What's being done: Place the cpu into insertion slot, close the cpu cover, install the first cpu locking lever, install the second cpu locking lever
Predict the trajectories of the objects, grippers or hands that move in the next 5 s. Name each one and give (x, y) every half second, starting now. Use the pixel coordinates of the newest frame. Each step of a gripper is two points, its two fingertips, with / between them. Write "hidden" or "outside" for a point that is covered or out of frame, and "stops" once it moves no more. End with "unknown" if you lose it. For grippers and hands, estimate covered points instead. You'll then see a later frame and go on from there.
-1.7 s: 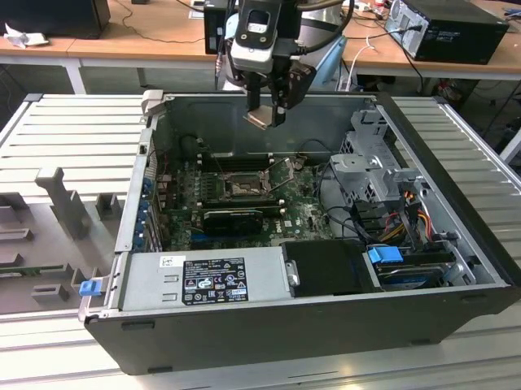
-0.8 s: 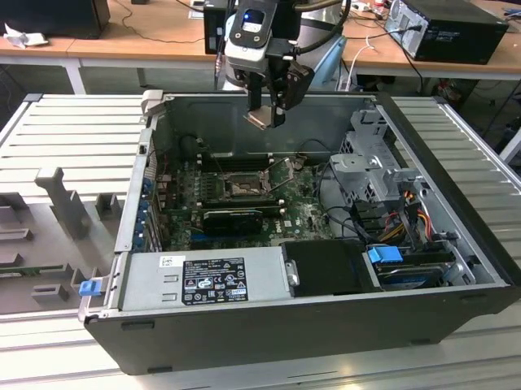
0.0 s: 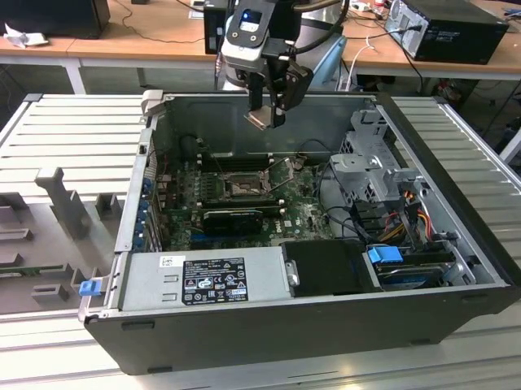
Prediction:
silver CPU chip: (264, 117) (264, 117) (265, 118) (265, 118) (266, 119) (267, 119) (267, 122) (266, 125) (265, 129) (265, 132) (264, 135)
gripper: (276, 127)/(257, 113) (276, 127)/(258, 113) (276, 128)/(259, 113) (275, 129)/(260, 113) (275, 130)/(262, 114) (274, 130)/(263, 114) (274, 131)/(264, 115) (273, 134)/(264, 117) (272, 139)/(265, 122) (270, 144)/(264, 127) (267, 146)/(261, 129)

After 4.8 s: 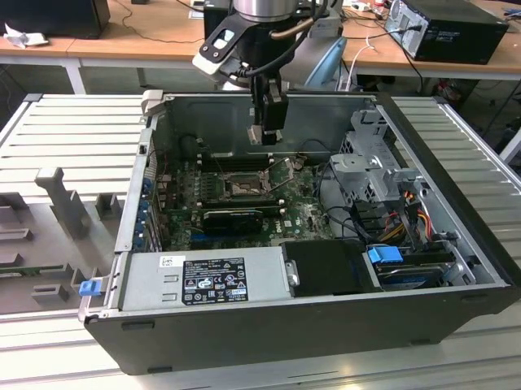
silver CPU chip: (265, 134) (262, 136) (261, 139) (260, 141) (260, 144) (260, 147) (260, 150) (259, 154) (257, 159) (255, 164) (253, 169)
gripper: (268, 146)/(262, 129) (266, 148)/(260, 131) (265, 150)/(259, 133) (264, 153)/(258, 136) (263, 156)/(259, 139) (262, 158)/(260, 140) (262, 162)/(259, 145) (261, 166)/(258, 149) (260, 171)/(256, 154) (256, 175)/(253, 158) (254, 180)/(250, 163)

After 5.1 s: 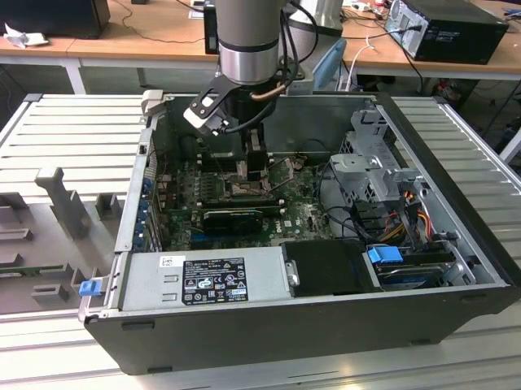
silver CPU chip: (252, 170) (251, 172) (250, 174) (249, 176) (248, 178) (246, 179) stops
gripper: (253, 181)/(250, 164) (252, 183)/(250, 167) (251, 185)/(248, 169) (248, 188)/(246, 171) (246, 191)/(244, 175) stops

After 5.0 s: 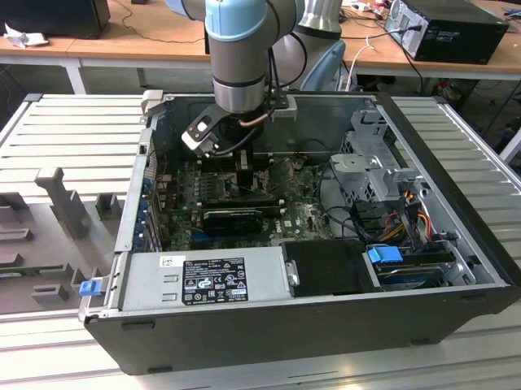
gripper: (245, 194)/(243, 178) (245, 196)/(244, 180) (246, 196)/(244, 180) (246, 196)/(244, 179) (246, 197)/(244, 177) (246, 196)/(244, 175) (246, 193)/(244, 172) (246, 190)/(244, 172) (246, 185)/(245, 177) (245, 180)/(245, 180) (246, 178)/(246, 178)

